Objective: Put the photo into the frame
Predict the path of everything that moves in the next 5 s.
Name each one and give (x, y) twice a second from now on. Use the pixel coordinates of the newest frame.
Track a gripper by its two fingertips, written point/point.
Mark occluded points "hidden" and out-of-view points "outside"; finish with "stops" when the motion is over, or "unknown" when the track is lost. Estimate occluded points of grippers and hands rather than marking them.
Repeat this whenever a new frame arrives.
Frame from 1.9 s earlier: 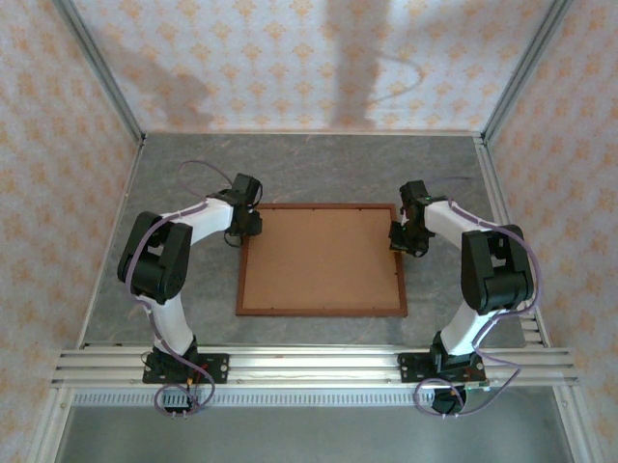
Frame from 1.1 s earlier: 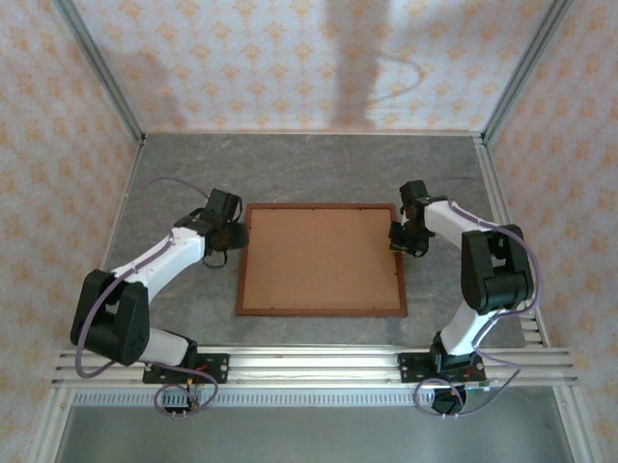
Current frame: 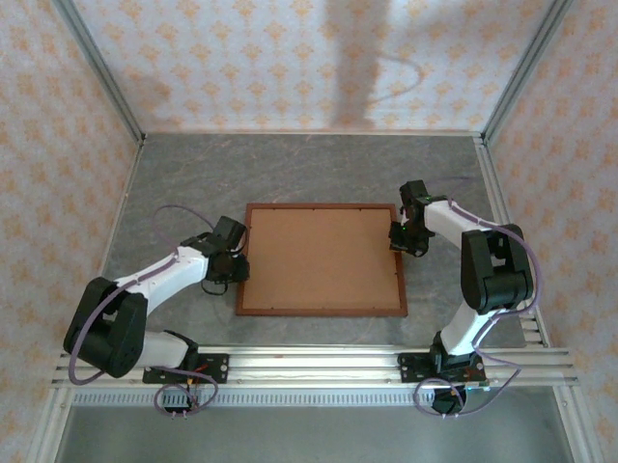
wooden picture frame with photo: (321, 258) (321, 258) (321, 258) (321, 258) (322, 258) (314, 253) (301, 246) (301, 246) (301, 245) (301, 242) (299, 239)
robot's left gripper: (234, 274)/(243, 273) (236, 275)/(244, 274) (240, 276)/(248, 276) (242, 276)/(251, 277) (237, 275)/(250, 275) (239, 252)/(257, 252) (292, 251)/(310, 260) (331, 277)/(341, 297) (338, 281)/(343, 296) (345, 287)/(346, 290) (346, 278)/(347, 280)
robot's right gripper: (395, 249)/(400, 250) (395, 249)/(400, 250) (395, 249)/(400, 250) (396, 248)/(400, 249) (396, 248)/(400, 249) (393, 246)/(397, 247) (371, 219)/(385, 224) (389, 220)/(416, 226) (390, 229)/(415, 236) (380, 253)/(401, 260) (369, 259)/(391, 270)

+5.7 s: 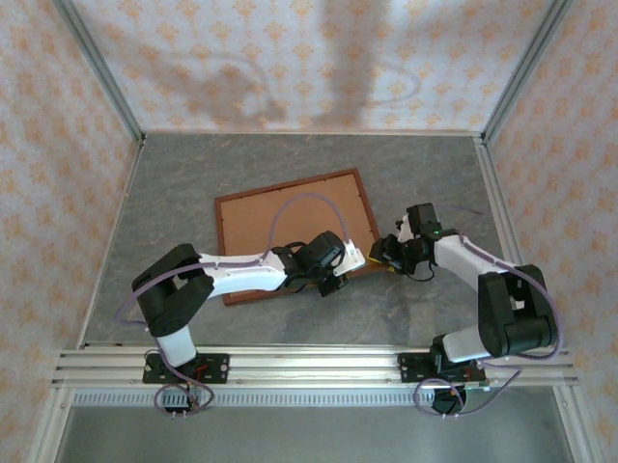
wooden picture frame with photo: (295, 233) (292, 230) (289, 227) (287, 222) (266, 197) (240, 168) (276, 169) (288, 179) (282, 190) (275, 198) (280, 205)
robot's left gripper: (342, 271)/(346, 278) (339, 261)/(349, 288) (327, 246)/(335, 269) (327, 248)/(329, 256) (308, 217)/(311, 222) (244, 149)/(251, 152) (252, 134)/(258, 134) (251, 129)/(255, 127) (236, 170)/(239, 166) (226, 193)/(227, 189) (233, 211)/(234, 206)
robot's right gripper: (371, 257)/(382, 264) (370, 256)/(379, 262) (369, 253)/(376, 258) (368, 247)/(376, 252) (399, 181)/(415, 191) (410, 170)/(428, 180) (404, 177)/(422, 186) (396, 183)/(415, 192) (392, 195)/(411, 204) (367, 212)/(388, 222) (359, 219)/(378, 234)

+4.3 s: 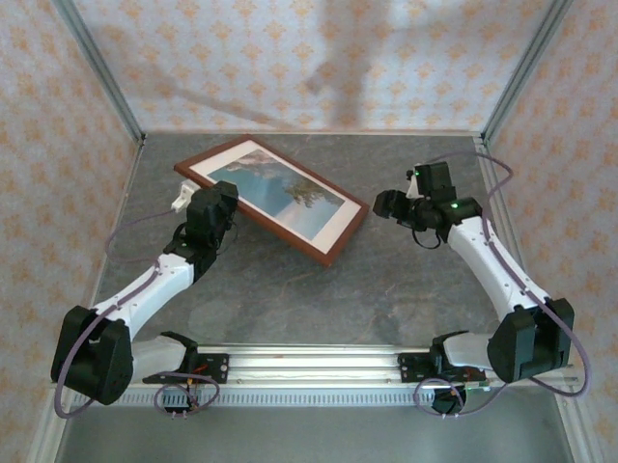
wooden picture frame with photo: (275, 195) (274, 202) (289, 210) (294, 218) (294, 221) (294, 221) (306, 221) (319, 221) (332, 221) (339, 223) (337, 227)
robot's left gripper: (227, 188)/(229, 183) (230, 204)/(231, 200) (243, 227)/(246, 217) (247, 247)/(254, 231) (221, 244)/(237, 226) (196, 216)/(221, 198) (207, 222)/(230, 209) (222, 243)/(241, 232) (276, 280)/(301, 279) (262, 208)/(292, 207) (271, 194)/(298, 195)
robot's right gripper: (378, 207)/(399, 214) (358, 214)/(378, 227) (360, 227)/(378, 244) (365, 230)/(386, 245) (367, 228)/(389, 241) (350, 233)/(377, 245) (343, 230)/(367, 242) (350, 210)/(375, 219) (367, 173)/(394, 181) (391, 216)/(423, 225) (381, 243)/(406, 256)

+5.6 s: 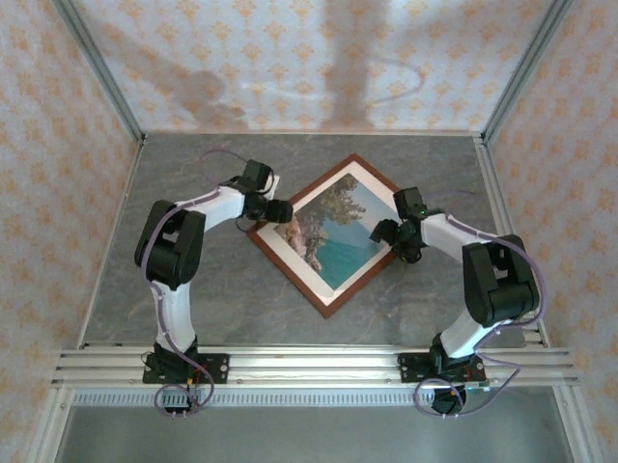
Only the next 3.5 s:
wooden picture frame with photo: (334, 231) (324, 236) (319, 223) (323, 222) stops
robot's left gripper: (268, 214)/(288, 215) (254, 244)/(273, 244) (250, 256)/(268, 254) (258, 264)/(277, 262) (209, 229)/(244, 225) (174, 222)/(210, 216) (180, 219)/(213, 214) (186, 217)/(219, 214)
robot's right gripper: (376, 239)/(399, 253) (372, 235)/(393, 246) (355, 205)/(376, 213) (354, 198)/(377, 205) (402, 186)/(439, 192) (431, 221)/(465, 231) (420, 209)/(454, 216) (417, 215)/(449, 222)

